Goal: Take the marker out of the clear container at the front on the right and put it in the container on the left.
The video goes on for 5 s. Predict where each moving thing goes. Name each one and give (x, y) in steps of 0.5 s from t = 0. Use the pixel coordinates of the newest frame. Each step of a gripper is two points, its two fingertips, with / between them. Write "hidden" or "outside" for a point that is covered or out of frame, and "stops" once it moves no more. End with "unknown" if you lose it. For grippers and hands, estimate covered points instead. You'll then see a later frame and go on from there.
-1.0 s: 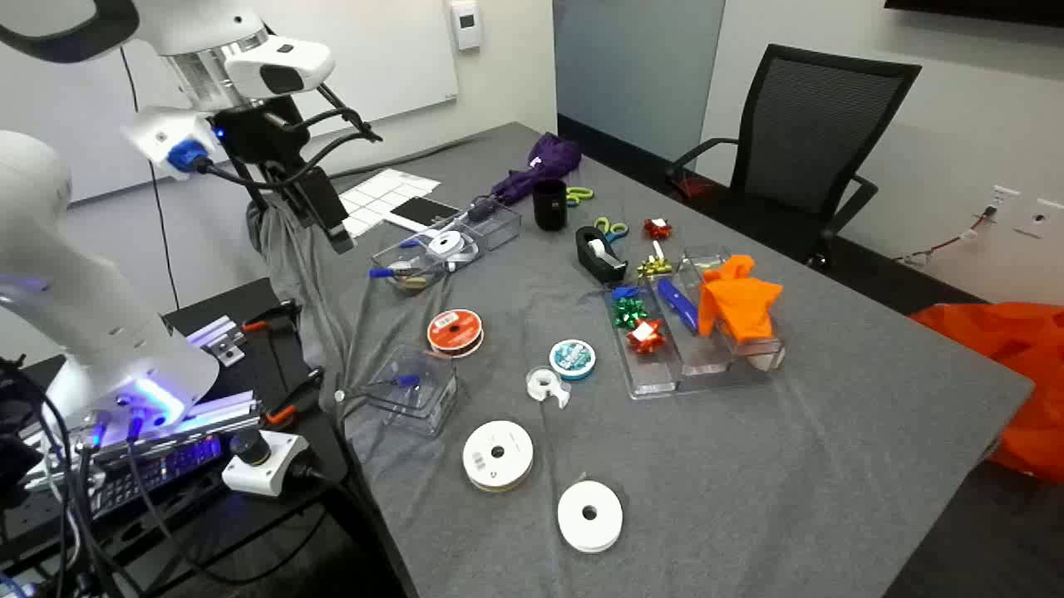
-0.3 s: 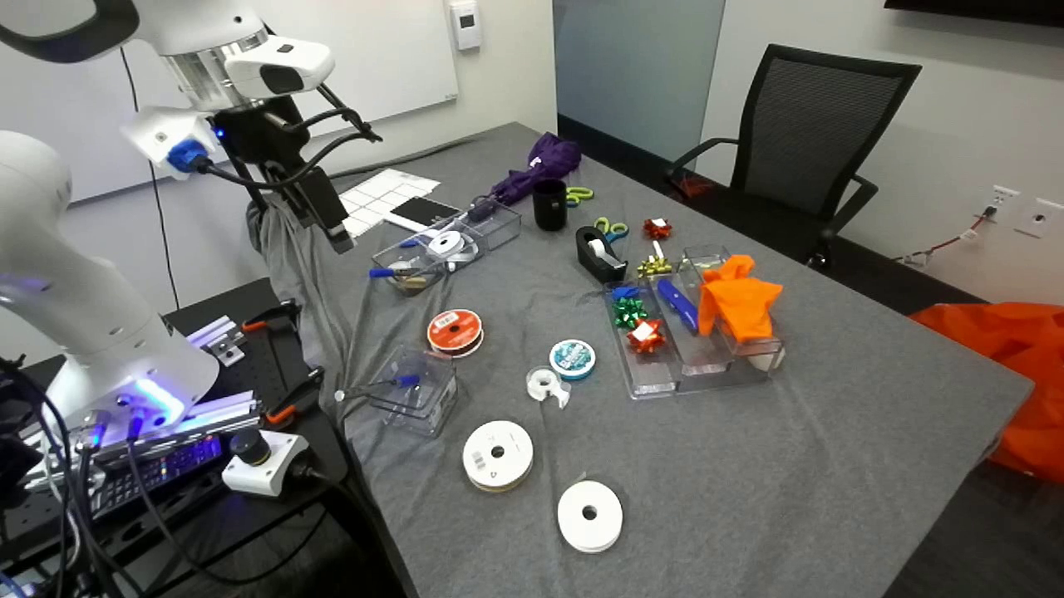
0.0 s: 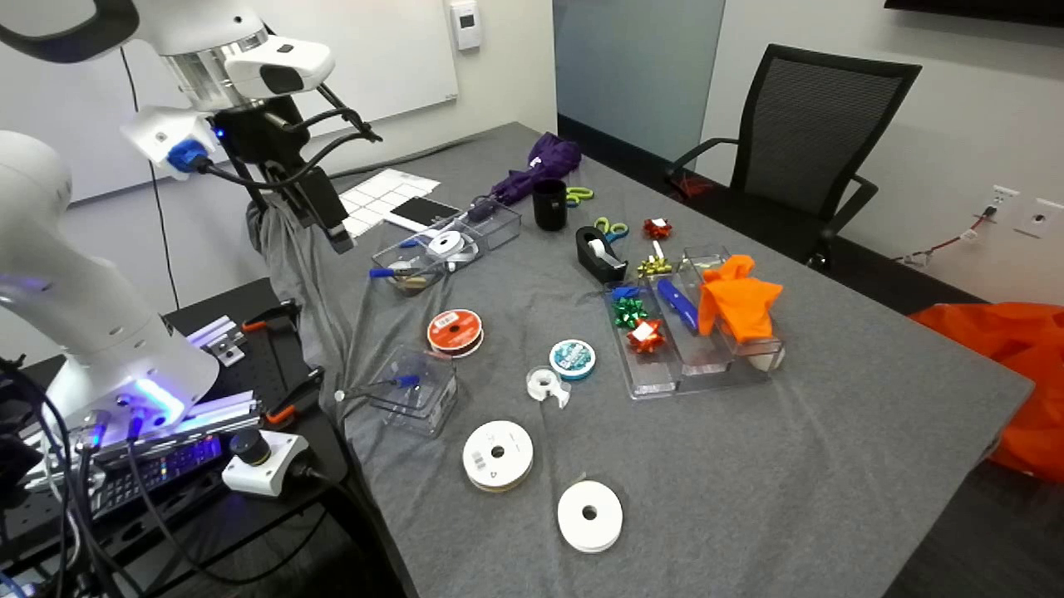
marker with blue cap: (379, 387) (379, 387) (379, 387) (379, 387) (379, 387) (379, 387) (380, 388) (369, 380) (327, 343) (314, 298) (342, 258)
gripper: (345, 245)/(312, 224) (345, 248)/(310, 227) (343, 314)/(299, 291) (359, 363)/(313, 337) (371, 395)/(326, 369) (370, 404)/(336, 385) (363, 405)/(352, 399) (355, 400)/(347, 396) (297, 363)/(288, 357) (295, 283)/(288, 277) (329, 206)/(322, 201)

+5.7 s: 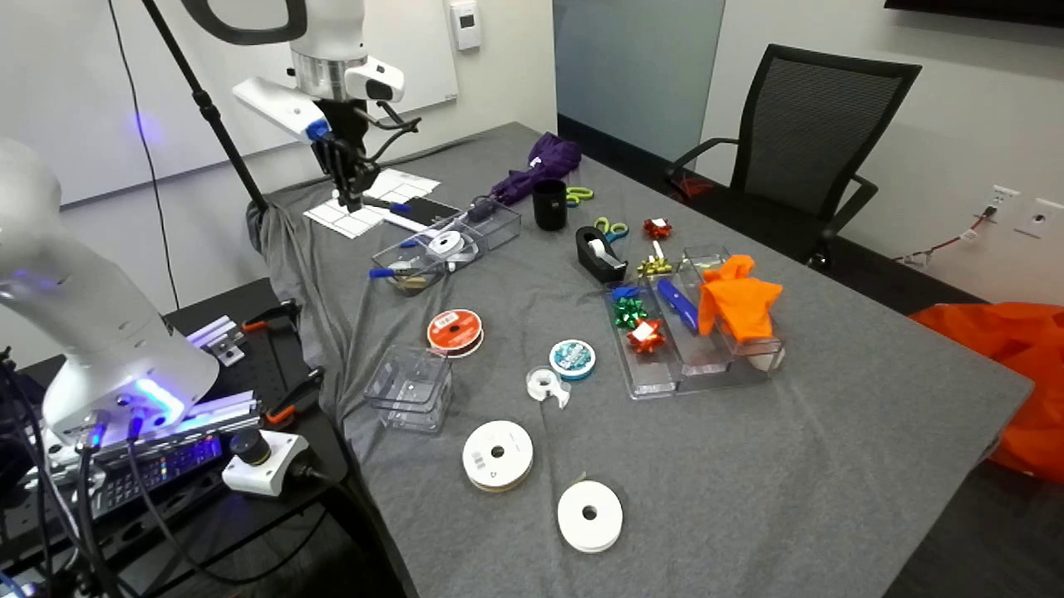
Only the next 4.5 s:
marker with blue cap: (379, 204) (376, 208) (379, 221) (383, 236) (393, 244) (404, 250) (410, 257) (411, 265) stops
gripper: (355, 209)/(349, 204) (353, 210)/(347, 206) (343, 221)/(338, 218) (354, 232)/(351, 228) (372, 246)/(368, 243) (392, 252)/(388, 249) (397, 261)/(391, 258) (398, 270)/(378, 262) (395, 269)/(368, 261) (387, 256)/(359, 250)

